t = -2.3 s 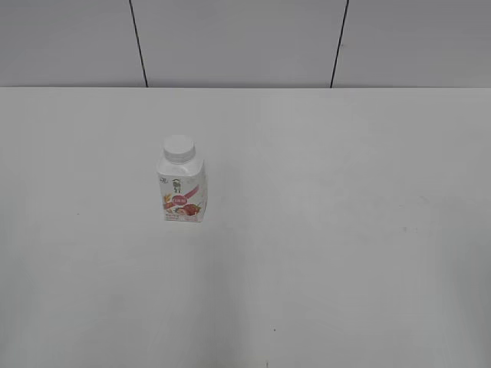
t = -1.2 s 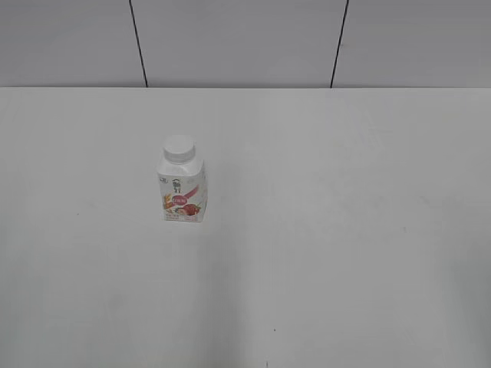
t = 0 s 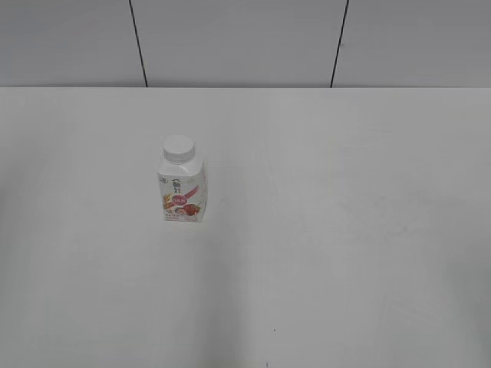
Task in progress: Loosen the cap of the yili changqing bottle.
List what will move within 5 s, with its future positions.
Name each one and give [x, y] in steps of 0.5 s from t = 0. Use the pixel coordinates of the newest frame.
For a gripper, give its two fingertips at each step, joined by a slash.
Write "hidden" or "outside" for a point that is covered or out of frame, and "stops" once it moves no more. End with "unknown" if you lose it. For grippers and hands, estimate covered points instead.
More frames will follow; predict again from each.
white yogurt bottle: [183, 186] [183, 186] [183, 186] [183, 186] [183, 186] [183, 186] [184, 187] [191, 190] [198, 194] [206, 197] [226, 193]
white bottle cap: [179, 148] [179, 148] [179, 148] [179, 148] [179, 148] [179, 148] [180, 149] [187, 152] [195, 156] [203, 158] [224, 155]
robot's left gripper: outside outside outside/[11, 14] [10, 108]/[30, 110] [82, 173]/[96, 181] [134, 181]/[155, 205] [163, 177]/[176, 200] [180, 172]/[189, 195] [193, 180]/[199, 201] [214, 192]/[219, 211] [251, 187]/[257, 208]

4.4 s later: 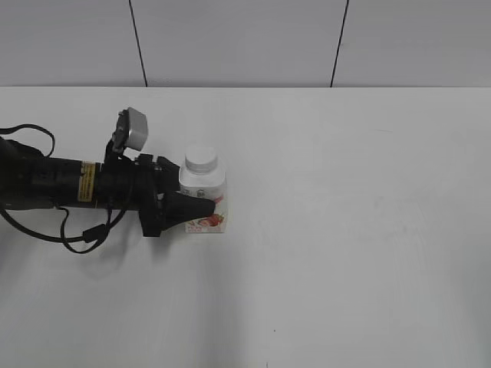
white yogurt bottle: [204, 197] [224, 193] [243, 190] [248, 189] stops
white bottle cap: [201, 159] [222, 155] [242, 152] [248, 152] stops
robot's left gripper: [209, 189]/[213, 208] [251, 191]/[256, 211] [248, 182]/[257, 200] stops
robot's right gripper: outside outside outside outside outside outside outside [433, 137]/[487, 152] [323, 132]/[373, 141] [286, 130]/[333, 142] [234, 115]/[277, 126]

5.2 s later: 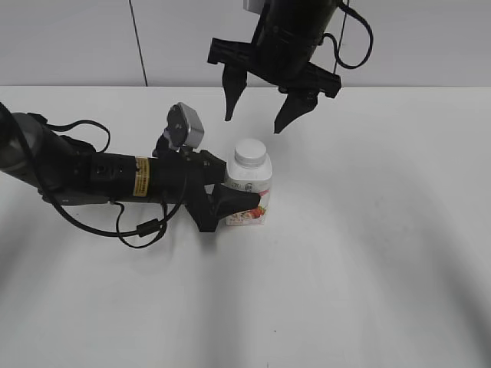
robot's right gripper: [229, 117]/[272, 128] [227, 138]/[271, 145] [230, 145]/[269, 151] [230, 154]/[267, 160] [233, 154]/[263, 157] [237, 160]/[259, 150] [244, 163]/[252, 145] [250, 164]/[247, 143] [250, 164]/[246, 143] [246, 169]/[241, 141] [239, 161]/[246, 132]

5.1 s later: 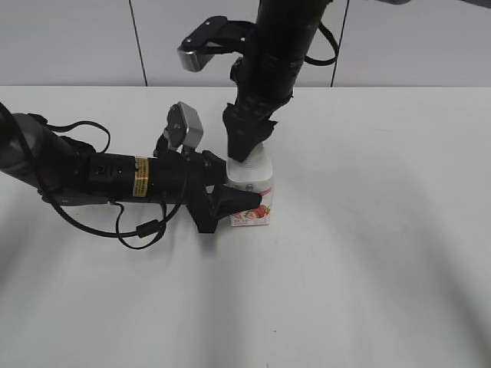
robot's right gripper: [238, 156]/[251, 129] [228, 144]/[263, 131] [224, 138]/[266, 137] [221, 138]/[264, 139] [223, 147]/[265, 147] [229, 157]/[266, 156] [229, 157]/[265, 157] [233, 157]/[262, 156] [240, 165]/[256, 149] [250, 167]/[249, 146] [249, 168]/[246, 147]

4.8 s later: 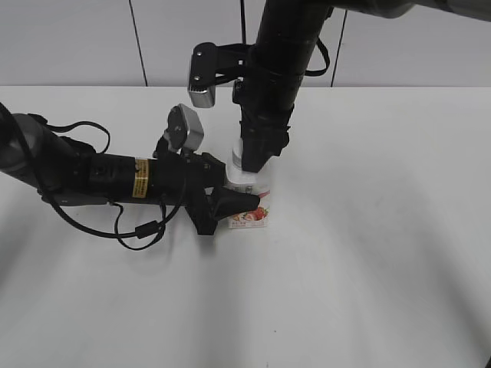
robot's right gripper: [250, 168]/[247, 146] [249, 168]/[246, 147] [247, 171]/[245, 144] [237, 153]/[241, 122] [240, 128]/[258, 101] [230, 112]/[271, 107] [229, 128]/[273, 126] [222, 142]/[265, 142] [222, 152]/[265, 151] [231, 152]/[259, 151] [233, 154]/[259, 148]

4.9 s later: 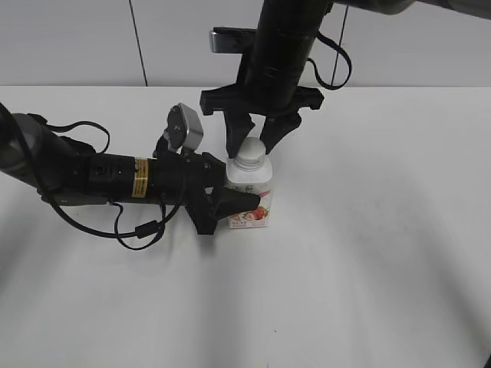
white bottle cap: [250, 149] [250, 149] [250, 149] [250, 148] [260, 135] [281, 114] [354, 128] [422, 170] [432, 199] [431, 212] [428, 213]
robot's right gripper: [232, 153]/[260, 150] [237, 159]/[254, 144] [241, 161]/[250, 143] [241, 160]/[250, 142] [250, 149]/[258, 130] [267, 121]/[283, 103] [335, 125]/[359, 120] [411, 171]/[437, 170] [419, 202]/[445, 205] [416, 210]/[441, 213] [410, 210]/[446, 215]

